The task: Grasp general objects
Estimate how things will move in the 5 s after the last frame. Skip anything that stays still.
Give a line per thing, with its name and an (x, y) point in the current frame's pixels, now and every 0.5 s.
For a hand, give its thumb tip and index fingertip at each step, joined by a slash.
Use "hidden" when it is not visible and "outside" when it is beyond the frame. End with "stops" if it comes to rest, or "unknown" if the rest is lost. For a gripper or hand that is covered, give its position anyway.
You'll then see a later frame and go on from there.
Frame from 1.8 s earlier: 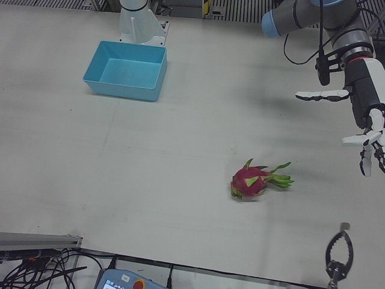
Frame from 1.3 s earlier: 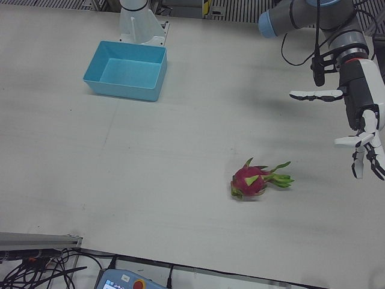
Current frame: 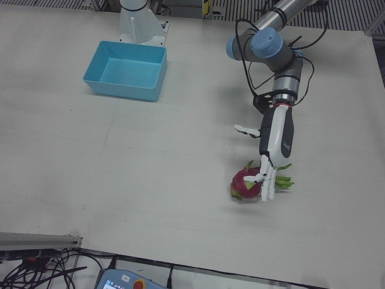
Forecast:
five-fingered robot hand: (235, 126)/(244, 179) (239, 135)/(248, 184) (243, 144)/(253, 189) (246, 150)/(249, 196) (247, 151)/(246, 196) (246, 150)/(245, 193) (244, 150)/(242, 193) (243, 152)/(240, 196) (243, 153)/(238, 198) (242, 155)/(236, 199) (242, 157)/(234, 200)

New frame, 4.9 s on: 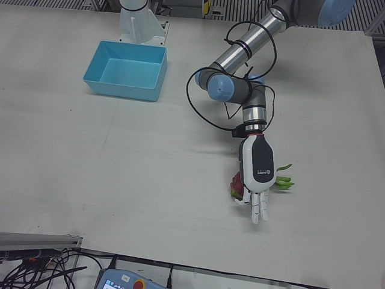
five-fingered robot hand: (242, 157)/(235, 200) (242, 157)/(234, 198) (242, 157)/(233, 197) (245, 157)/(237, 197) (249, 159)/(242, 199) (252, 160)/(246, 198) (254, 161)/(249, 196) (254, 161)/(251, 196) (254, 161)/(252, 196) stops

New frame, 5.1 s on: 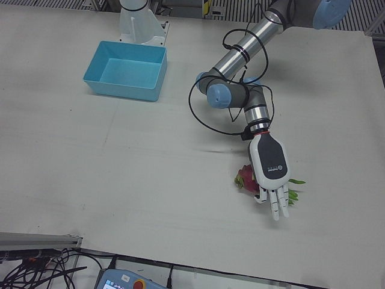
pink dragon fruit with green leaves: (262, 182) (260, 180) (260, 180) (261, 177) (263, 172) (243, 160) (205, 141) (168, 122) (122, 91) (109, 69) (105, 50)
five-fingered robot hand: (253, 161)/(254, 197) (243, 159)/(249, 193) (241, 159)/(248, 192) (240, 156)/(250, 190) (238, 152)/(252, 188) (220, 139)/(229, 173) (189, 119)/(185, 149) (158, 100)/(140, 125) (121, 73)/(90, 94) (113, 54)/(82, 77) (113, 38)/(84, 63)

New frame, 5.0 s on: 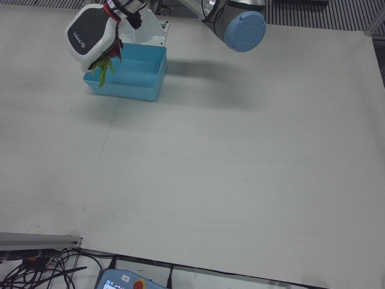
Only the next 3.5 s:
pink dragon fruit with green leaves: (105, 49) (105, 43) (106, 37) (107, 34) (109, 34) (110, 34) (114, 37) (123, 48)
five-fingered robot hand: (113, 37)/(84, 63) (114, 33)/(85, 57) (114, 28)/(85, 52) (115, 25)/(83, 50) (115, 25)/(78, 53) (116, 24)/(77, 55) stops

